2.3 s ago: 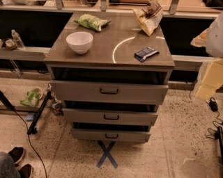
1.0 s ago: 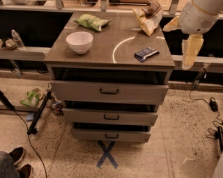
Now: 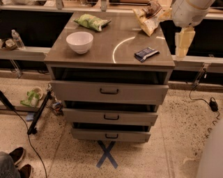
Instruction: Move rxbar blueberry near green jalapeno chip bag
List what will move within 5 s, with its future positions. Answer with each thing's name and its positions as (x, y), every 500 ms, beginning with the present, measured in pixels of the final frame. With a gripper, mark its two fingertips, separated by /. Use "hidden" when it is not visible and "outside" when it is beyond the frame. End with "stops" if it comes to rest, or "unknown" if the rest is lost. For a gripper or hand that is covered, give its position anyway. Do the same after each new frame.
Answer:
dark blue rxbar blueberry bar: (147, 55) (147, 55) (147, 55) (147, 55) (147, 55) (147, 55) (147, 55) (147, 55) (150, 56) stops
robot gripper with yellow fingers: (158, 19)/(179, 60) (150, 24)/(173, 60) (143, 27)/(168, 60) (137, 31)/(163, 60) (130, 35)/(158, 60) (133, 40)/(158, 62) (137, 48)/(159, 63) (138, 49)/(158, 63) (143, 52)/(157, 62) (145, 54)/(155, 61) (145, 53)/(153, 60)

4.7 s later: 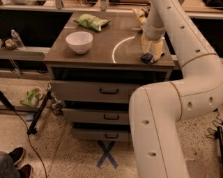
dark blue rxbar blueberry bar: (152, 57) (151, 56) (148, 46) (143, 31) (139, 16) (133, 14) (126, 14) (123, 14) (120, 16) (116, 17) (112, 19)
robot gripper with yellow fingers: (146, 54)/(154, 61) (145, 53)/(153, 60) (142, 42)/(150, 50) (138, 26)/(145, 36) (134, 9)/(141, 22) (129, 8)/(134, 20) (123, 8)/(126, 19) (120, 9)/(123, 19) (117, 10)/(119, 21) (114, 11)/(115, 22) (110, 13)/(111, 24)

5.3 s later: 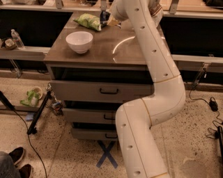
dark blue rxbar blueberry bar: (109, 20) (109, 16) (109, 14) (108, 14) (107, 14) (105, 12) (103, 10) (101, 11) (100, 11) (100, 12) (101, 10)
robot gripper with yellow fingers: (108, 15)/(108, 25) (108, 13)/(107, 21) (108, 11)/(107, 18) (107, 11)/(105, 18) (105, 11)/(103, 17) (103, 9)/(101, 15) (101, 8)/(99, 13) (100, 8)/(97, 13) (99, 8)/(96, 13) (98, 9)/(95, 14) (102, 5)/(97, 13)

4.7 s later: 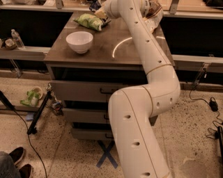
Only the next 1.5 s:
dark blue rxbar blueberry bar: (99, 13) (99, 17) (95, 28) (92, 33)
robot gripper with yellow fingers: (97, 9)/(95, 14) (102, 4)/(96, 14) (101, 4)/(93, 19) (101, 4)/(91, 22)

